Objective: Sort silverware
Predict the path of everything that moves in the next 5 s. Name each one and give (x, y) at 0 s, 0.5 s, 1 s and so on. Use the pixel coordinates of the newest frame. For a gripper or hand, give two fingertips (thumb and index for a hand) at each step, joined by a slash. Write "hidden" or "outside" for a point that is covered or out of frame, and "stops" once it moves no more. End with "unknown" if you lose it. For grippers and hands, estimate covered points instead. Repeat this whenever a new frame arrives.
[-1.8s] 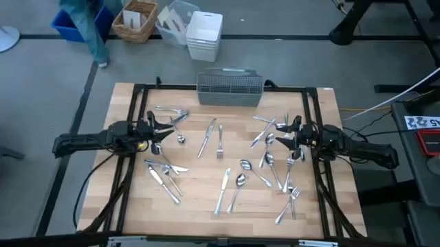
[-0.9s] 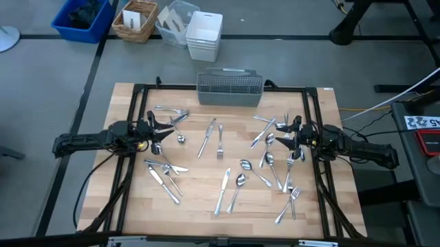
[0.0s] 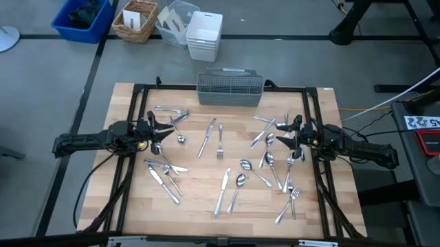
silver fork: (173, 110) (173, 110) (173, 110) (173, 110) (173, 110) (173, 110) (172, 111) (172, 110) (180, 98) (194, 82) (206, 79)
robot's left gripper: (174, 127)/(174, 130) (168, 114)/(169, 117) (172, 100)/(174, 102) (173, 98)/(175, 100) (174, 107)/(175, 110) (174, 109)/(175, 112) (175, 112)/(175, 113) (177, 108)/(178, 108) (179, 95)/(180, 95) (205, 74)/(206, 74) (219, 74)/(219, 74)
robot's right gripper: (276, 137)/(276, 128) (279, 129)/(280, 120) (279, 121)/(283, 113) (277, 117)/(281, 110) stops

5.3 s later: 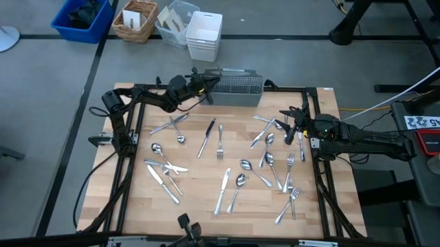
silver fork: (214, 77) (215, 81) (217, 86) (217, 88) (216, 90) stops
robot's left gripper: (220, 79)/(221, 79) (222, 87)/(223, 88) (221, 88)/(222, 90) (222, 88)/(222, 89) (220, 86)/(220, 87) (220, 85)/(223, 90) (221, 82)/(223, 86) (220, 105)/(222, 110) (223, 118)/(224, 123) stops
robot's right gripper: (275, 120)/(279, 112) (275, 121)/(279, 113) (275, 121)/(279, 113) (275, 121)/(279, 113) (275, 121)/(279, 113) (274, 123)/(278, 115) (269, 128)/(271, 119) (270, 142)/(269, 134) (270, 154)/(269, 145) (269, 158)/(267, 151) (268, 160)/(266, 152)

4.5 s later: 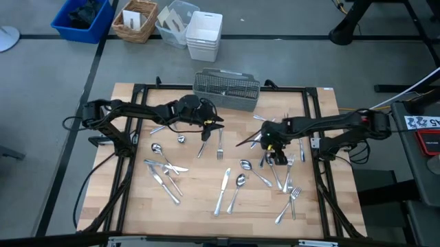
silver spoon: (274, 169) (273, 171) (273, 173) (272, 173) (269, 168) (263, 151) (256, 125) (249, 99) (247, 86) (246, 82) (245, 83)
robot's left gripper: (224, 121)/(224, 126) (224, 121)/(224, 126) (224, 121)/(224, 126) (224, 121)/(224, 126) (223, 120)/(223, 125) (207, 119)/(208, 123) (191, 130)/(193, 134) (191, 130)/(193, 134) (191, 128)/(193, 132) (191, 126)/(194, 130) (184, 131)/(187, 134)
robot's right gripper: (269, 158)/(267, 151) (268, 160)/(266, 152) (268, 157)/(267, 155) (268, 157)/(268, 157) (264, 153)/(264, 153) (258, 139)/(258, 139) (250, 117)/(250, 117) (248, 87)/(248, 87) (250, 71)/(250, 71) (245, 75)/(245, 75) (243, 83)/(243, 80)

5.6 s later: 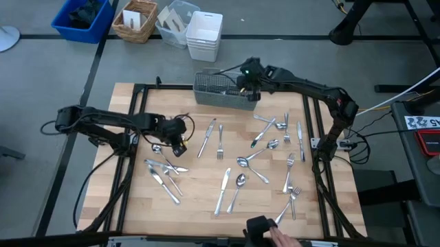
small silver spoon: (177, 131) (177, 131) (177, 131) (177, 130) (176, 128) (179, 124) (191, 120) (217, 104) (228, 88) stops
robot's left gripper: (181, 140)/(183, 144) (183, 139)/(185, 144) (183, 137)/(185, 142) (182, 138)/(185, 143) (182, 137)/(184, 140) (187, 137)/(188, 137) (207, 126)/(207, 126) (214, 100)/(215, 100) (220, 89)/(220, 89) (231, 92)/(231, 92) (230, 90)/(230, 90)
robot's right gripper: (247, 81)/(247, 76) (250, 83)/(250, 78) (260, 87)/(261, 81) (263, 87)/(263, 81) (262, 89)/(262, 83) (262, 91)/(262, 85) (263, 92)/(263, 86) (263, 92)/(263, 86) (262, 93)/(262, 88) (261, 97)/(261, 91) (261, 97)/(261, 91)

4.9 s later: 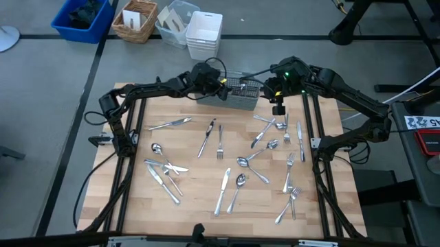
robot's left gripper: (230, 90)/(230, 90) (229, 88)/(232, 90) (220, 102)/(221, 106) (207, 118)/(208, 122) (197, 131)/(198, 135) (197, 137)/(197, 142) (197, 141)/(197, 146) stops
robot's right gripper: (261, 97)/(261, 91) (258, 106)/(257, 100) (253, 122)/(252, 117) (252, 141)/(250, 137) (247, 159)/(247, 154) (244, 172)/(245, 168) (244, 174)/(244, 170) (243, 177)/(243, 173) (241, 181)/(242, 177) (241, 182)/(241, 180) (240, 183)/(240, 183)

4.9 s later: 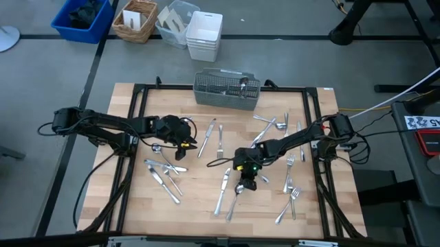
silver spoon: (235, 200) (236, 190) (236, 164) (236, 127) (241, 92) (242, 90) (243, 87) (244, 88) stops
hand on the right: outside outside outside outside outside outside (267, 241)/(268, 226) (275, 242)/(277, 230) (284, 244)/(287, 233) (284, 244)/(287, 234) (287, 243)/(291, 233)
robot's left gripper: (197, 143)/(197, 148) (197, 143)/(197, 147) (197, 143)/(197, 147) (199, 142)/(199, 146) (200, 138)/(200, 143) (199, 137)/(200, 141) (190, 147)/(192, 149) (183, 148)/(186, 148) (168, 161)/(173, 159) (158, 154)/(163, 152) (160, 156)/(164, 154)
robot's right gripper: (240, 184)/(240, 183) (240, 172)/(240, 172) (239, 148)/(239, 148) (241, 113)/(241, 113) (248, 77)/(248, 77) (248, 69)/(248, 69) (244, 77)/(244, 74) (251, 76)/(251, 72) (258, 74)/(258, 69) (256, 76)/(256, 72) (260, 77)/(259, 73)

